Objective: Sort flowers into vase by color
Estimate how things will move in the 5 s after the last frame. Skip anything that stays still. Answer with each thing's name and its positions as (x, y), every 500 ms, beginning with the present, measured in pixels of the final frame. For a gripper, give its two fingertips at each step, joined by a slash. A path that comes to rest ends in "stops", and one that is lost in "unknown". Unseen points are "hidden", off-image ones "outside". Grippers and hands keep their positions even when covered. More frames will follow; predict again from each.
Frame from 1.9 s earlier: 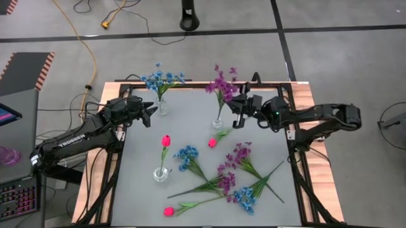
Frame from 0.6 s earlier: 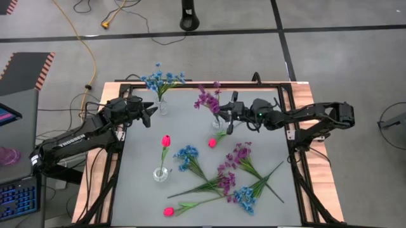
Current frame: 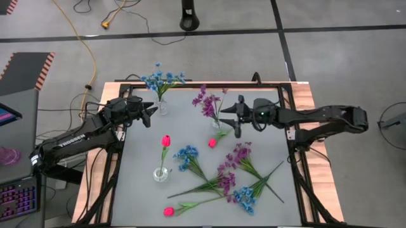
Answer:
purple flower bunch: (211, 105) (211, 105) (211, 105) (210, 105) (209, 103) (206, 95) stops
clear glass vase: (217, 124) (217, 124) (217, 124) (217, 124) (216, 121) (215, 113) stops
pink tulip: (224, 134) (224, 134) (224, 134) (226, 133) (229, 133) (229, 134) (212, 130) (192, 118) (186, 110) stops
robot's left gripper: (154, 104)/(157, 108) (154, 104)/(157, 108) (154, 104)/(157, 108) (154, 104)/(157, 107) (154, 104)/(157, 107) (154, 104)/(157, 107) (157, 104)/(159, 108) (160, 104)/(161, 110) (165, 109)/(164, 115) (172, 103)/(172, 111) (184, 106)/(183, 113)
robot's right gripper: (219, 120)/(220, 112) (233, 123)/(235, 116) (232, 131)/(234, 124) (230, 133)/(230, 126) (232, 131)/(232, 131) (235, 135)/(235, 135) (217, 131)/(217, 131) (196, 120)/(196, 120) (188, 112)/(188, 111) stops

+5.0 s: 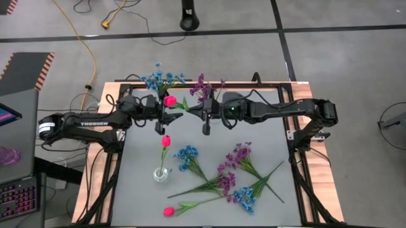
pink tulip: (185, 108) (185, 107) (185, 106) (185, 106) (185, 106) (184, 106) (177, 105) (159, 104) (140, 106) (135, 117) (140, 130)
robot's left gripper: (184, 106)/(183, 113) (184, 103)/(184, 111) (185, 102)/(185, 110) (185, 104)/(186, 109) (186, 107)/(186, 107) (186, 107)/(186, 107) (180, 106)/(180, 106) (161, 104)/(161, 104) (144, 107)/(144, 107) (134, 125)/(134, 125) (141, 130)/(141, 130)
robot's right gripper: (187, 111)/(187, 110) (186, 109)/(186, 108) (186, 109)/(186, 108) (186, 109)/(186, 108) (186, 109)/(186, 108) (186, 110)/(187, 107) (192, 113)/(193, 105) (199, 118)/(199, 110) (199, 125)/(199, 117) (199, 125)/(199, 117) (202, 128)/(204, 121)

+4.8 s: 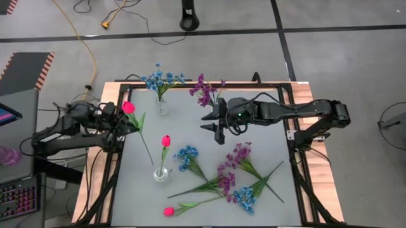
pink tulip: (138, 127) (143, 134) (147, 142) (150, 149) (152, 153) (150, 155) (147, 156) stops
robot's left gripper: (140, 129)/(140, 129) (145, 135)/(144, 136) (147, 141)/(146, 141) (153, 150)/(153, 150) (154, 151)/(152, 153) (153, 153)/(149, 159) (149, 153)/(145, 158) (145, 150)/(141, 155) (147, 146)/(144, 151) (143, 154)/(140, 159) (148, 132)/(148, 137)
robot's right gripper: (201, 127)/(202, 120) (203, 129)/(205, 123) (203, 129)/(204, 122) (203, 129)/(204, 122) (203, 129)/(204, 122) (203, 129)/(204, 122) (203, 129)/(204, 122) (203, 129)/(204, 122) (203, 129)/(204, 122) (203, 129)/(204, 122) (204, 136)/(205, 130)

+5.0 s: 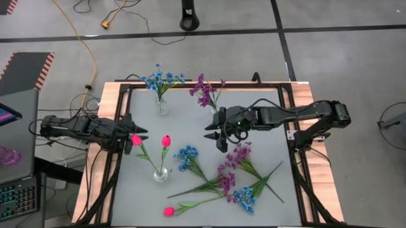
pink tulip: (145, 155) (145, 155) (145, 155) (145, 155) (145, 155) (145, 155) (145, 155) (146, 155) (146, 155) (155, 156) (159, 155)
blue flower bunch: (195, 167) (195, 167) (195, 167) (195, 167) (194, 167) (193, 167) (189, 157) (183, 134) (176, 111) (174, 106) (173, 105)
purple flower bunch: (210, 186) (210, 186) (210, 186) (211, 185) (212, 184) (213, 181) (214, 179) stops
robot's left gripper: (148, 132)/(148, 137) (147, 128)/(148, 133) (148, 130)/(149, 135) (148, 130)/(149, 135) (148, 130)/(149, 135) (148, 130)/(149, 135) (148, 129)/(149, 134) (148, 127)/(150, 133) (151, 117)/(152, 123) (163, 114)/(164, 121) (159, 111)/(161, 117)
robot's right gripper: (204, 136)/(205, 130) (199, 157)/(201, 151) (200, 171)/(202, 165) (199, 174)/(202, 168) (199, 175)/(201, 170) (200, 172)/(200, 171) (196, 165)/(197, 164) (194, 137)/(194, 136) (185, 117)/(186, 116) (184, 111)/(185, 109) (183, 112)/(183, 111)

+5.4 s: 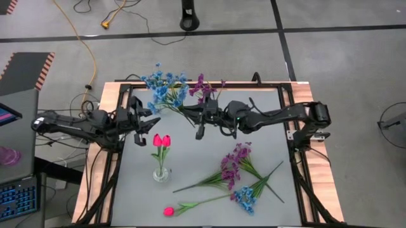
blue flower bunch: (171, 104) (159, 108) (155, 111) (154, 111) (152, 107) (149, 104) (131, 93) (129, 88) (132, 85) (133, 82) (135, 81)
robot's left gripper: (159, 111)/(160, 118) (162, 109)/(163, 116) (160, 107)/(162, 114) (166, 106)/(168, 113) (167, 109)/(167, 110) (163, 105)/(163, 105) (141, 89)/(141, 90) (133, 85)/(133, 85) (135, 79)/(135, 79) (141, 78)/(141, 78) (140, 77)/(140, 77)
robot's right gripper: (180, 109)/(180, 108) (168, 113)/(168, 111) (165, 115)/(165, 114) (164, 118)/(165, 116) (164, 118)/(165, 116) (165, 119)/(167, 112) (178, 118)/(179, 107) (197, 116)/(199, 108) (195, 110)/(198, 102) stops

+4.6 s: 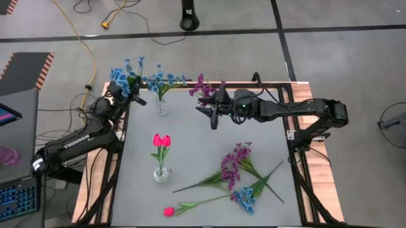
blue flower bunch: (131, 80) (136, 81) (140, 83) (145, 85) (146, 88) stops
robot's left gripper: (140, 77)/(140, 77) (139, 77)/(140, 77) (143, 80)/(143, 80) (151, 83)/(152, 83) (142, 86)/(148, 89) (133, 89)/(139, 93) (134, 102)/(138, 108) (137, 113)/(140, 118) (151, 113)/(152, 119) stops
robot's right gripper: (196, 107)/(198, 99) (196, 108)/(199, 100) (196, 108)/(199, 100) (196, 108)/(199, 100) (196, 108)/(199, 100) (196, 108)/(199, 100) (207, 110)/(209, 102) (224, 130)/(226, 124) (239, 156)/(243, 150) (244, 172)/(250, 166) (249, 172)/(254, 166)

